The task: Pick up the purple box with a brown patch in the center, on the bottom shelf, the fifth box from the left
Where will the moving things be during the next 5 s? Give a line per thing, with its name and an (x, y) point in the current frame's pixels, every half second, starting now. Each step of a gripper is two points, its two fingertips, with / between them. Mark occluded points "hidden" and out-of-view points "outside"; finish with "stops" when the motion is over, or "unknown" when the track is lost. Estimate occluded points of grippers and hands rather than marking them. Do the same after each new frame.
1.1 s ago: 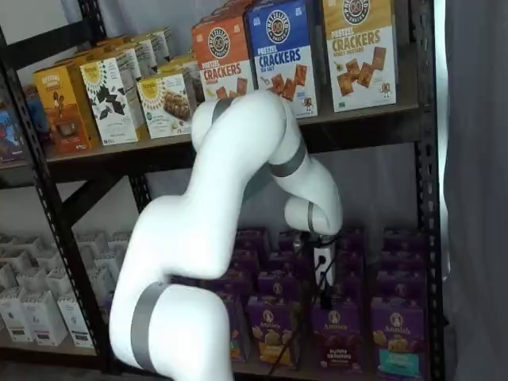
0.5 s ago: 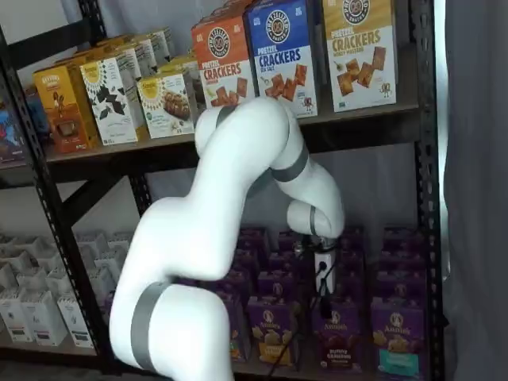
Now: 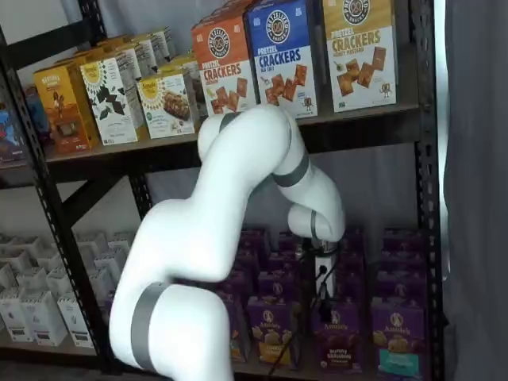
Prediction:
purple Annie's Bunny Grahams box with brown patch: (337, 335) (337, 335) (337, 335) (337, 335) (337, 335) (337, 335) (337, 336) (337, 337) (333, 338) (328, 338) (310, 341)
gripper: (326, 318)/(330, 295) (328, 321)/(331, 296) (333, 324)/(336, 300) (332, 326)/(334, 302) (334, 327)/(336, 307) (336, 325)/(338, 311) (337, 323)/(338, 312) (338, 323)/(339, 314) (336, 325)/(337, 316) (329, 326)/(331, 317) (313, 330)/(315, 320)

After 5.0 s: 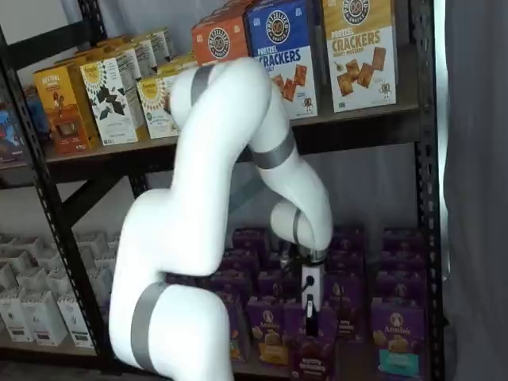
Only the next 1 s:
purple Annie's Bunny Grahams box with brown patch: (310, 341) (289, 345) (270, 349)
gripper: (313, 330)/(315, 320) (291, 332)/(293, 322) (273, 337)/(276, 326)

